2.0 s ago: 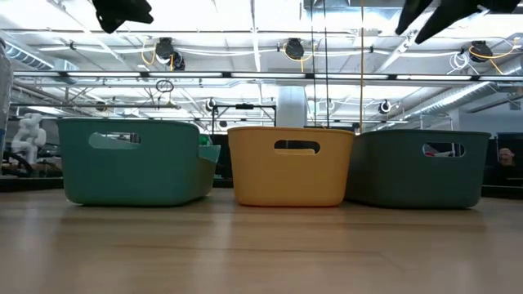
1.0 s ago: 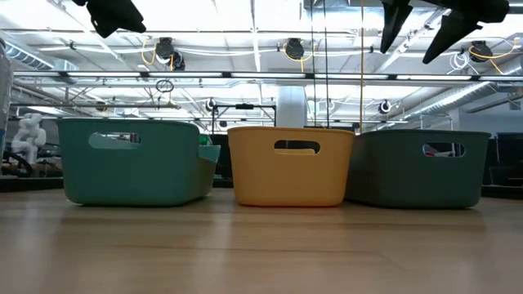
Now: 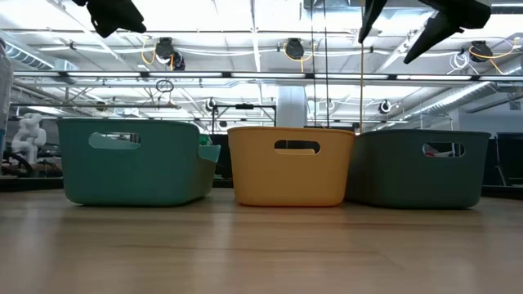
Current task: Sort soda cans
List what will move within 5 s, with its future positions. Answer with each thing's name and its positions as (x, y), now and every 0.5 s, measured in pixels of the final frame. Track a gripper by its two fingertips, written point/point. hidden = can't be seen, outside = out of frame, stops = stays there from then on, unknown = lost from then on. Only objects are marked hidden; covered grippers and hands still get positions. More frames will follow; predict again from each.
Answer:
white and blue Spindrift can: hidden hidden hidden hidden hidden (379, 74) (367, 81) (362, 106) (364, 141) (360, 146) (356, 151)
robot's right gripper: (359, 45)/(402, 64) (352, 65)/(393, 76) (384, 109)/(423, 106) (390, 143)/(429, 142) (399, 157)/(426, 156) (383, 86)/(410, 89) (341, 67)/(369, 72) (358, 86)/(387, 87) (347, 127)/(378, 131) (340, 131)/(377, 137) (339, 107)/(379, 119)

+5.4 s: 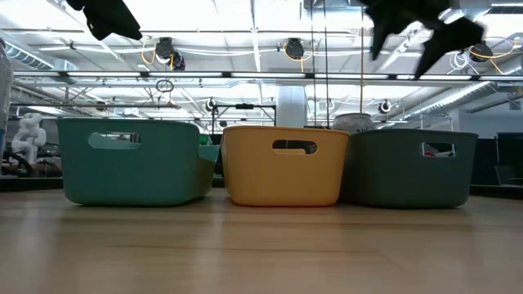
white and blue Spindrift can: (353, 154) (353, 154) (353, 154) (353, 154) (353, 154) (353, 154) (353, 154) (353, 154) (347, 155) (341, 155) (341, 155)
white and blue Spindrift can: hidden hidden hidden hidden hidden hidden (421, 96) (418, 99) (404, 121) (389, 143) (388, 156)
robot's left gripper: (142, 37)/(140, 29) (144, 35)/(142, 27) (146, 36)/(145, 29) (147, 37)/(145, 30) (149, 39)/(148, 32) stops
robot's right gripper: (376, 62)/(416, 81) (411, 69)/(453, 76) (383, 95)/(417, 99) (374, 139)/(405, 139) (379, 156)/(403, 155) (400, 117)/(425, 117) (407, 78)/(435, 85) (401, 81)/(432, 90) (382, 113)/(411, 116) (371, 123)/(403, 124) (376, 107)/(408, 110)

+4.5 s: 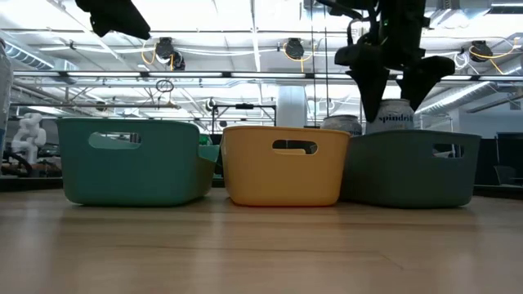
white and blue Spindrift can: (389, 143) (388, 156) stops
robot's left gripper: (150, 36)/(150, 30) (150, 36)/(150, 30) (150, 37)/(151, 29) (150, 37)/(151, 29) (149, 42)/(155, 28) (154, 44)/(167, 20) (137, 81)/(155, 73) (141, 118)/(161, 115) (136, 139)/(156, 138) (130, 141)/(149, 141) (128, 135)/(146, 133)
robot's right gripper: (371, 123)/(403, 124) (376, 107)/(408, 110) (408, 34)/(439, 51) outside/(496, 30) outside outside (505, 52)/outside (482, 56)/(510, 86) (479, 53)/(508, 85) (479, 51)/(508, 84) (479, 47)/(508, 82)

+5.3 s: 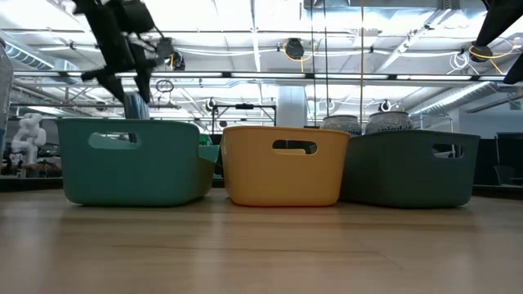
slim silver and blue can: (140, 122) (150, 50) (161, 43) (179, 58) (171, 82) (150, 116) (150, 139) (150, 148) stops
robot's left gripper: (130, 103)/(148, 99) (136, 42)/(149, 26) (148, 38)/(162, 19) (170, 49)/(189, 29) (152, 74)/(179, 60) (140, 101)/(168, 96) (142, 120)/(172, 119) (140, 124)/(171, 124) (142, 123)/(173, 123) (143, 123)/(173, 123) (134, 123)/(169, 124)
robot's right gripper: (480, 46)/(508, 82) (484, 46)/(505, 81) (487, 37)/(503, 76) (502, 26)/(509, 72) outside/(518, 73) outside/(517, 73) outside/(516, 71) outside/(516, 70) stops

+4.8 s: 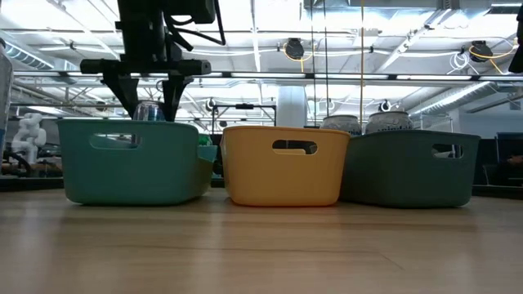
slim silver and blue can: hidden hidden hidden hidden hidden hidden hidden hidden hidden (188, 45) (213, 65)
robot's left gripper: (140, 123)/(171, 124) (131, 121)/(169, 122) (137, 90)/(171, 83) (134, 94)/(164, 93) (156, 109)/(180, 107) (160, 128)/(183, 129) (159, 138)/(182, 140) (152, 141)/(174, 144) (150, 128)/(169, 128) (165, 48)/(180, 34) (203, 52)/(219, 33)
robot's right gripper: outside/(516, 70) outside/(516, 68) outside/(513, 68) (491, 17)/(494, 65) (469, 14)/(481, 62) (465, 13)/(481, 61) (465, 14)/(481, 61) (465, 14)/(481, 62) (466, 14)/(482, 62) (470, 7)/(479, 58) (492, 3)/(495, 58)

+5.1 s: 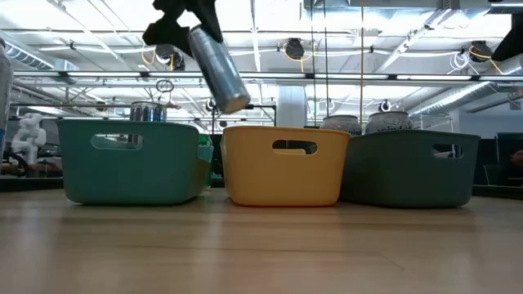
slim silver and blue can: (219, 69) (197, 95) (194, 109) (194, 109) (194, 109) (194, 109) (190, 124) (187, 134) (188, 136) (190, 145) (190, 145)
robot's left gripper: (202, 60)/(219, 43) (187, 81)/(205, 72) (186, 93)/(204, 87) (186, 93)/(205, 87) (186, 93)/(205, 87) (186, 93)/(205, 87) (183, 107)/(202, 103) (183, 114)/(199, 112) (185, 115)/(198, 112) (186, 122)/(199, 120) (186, 122)/(199, 120)
robot's right gripper: (494, 1)/(496, 57) outside/(494, 53) stops

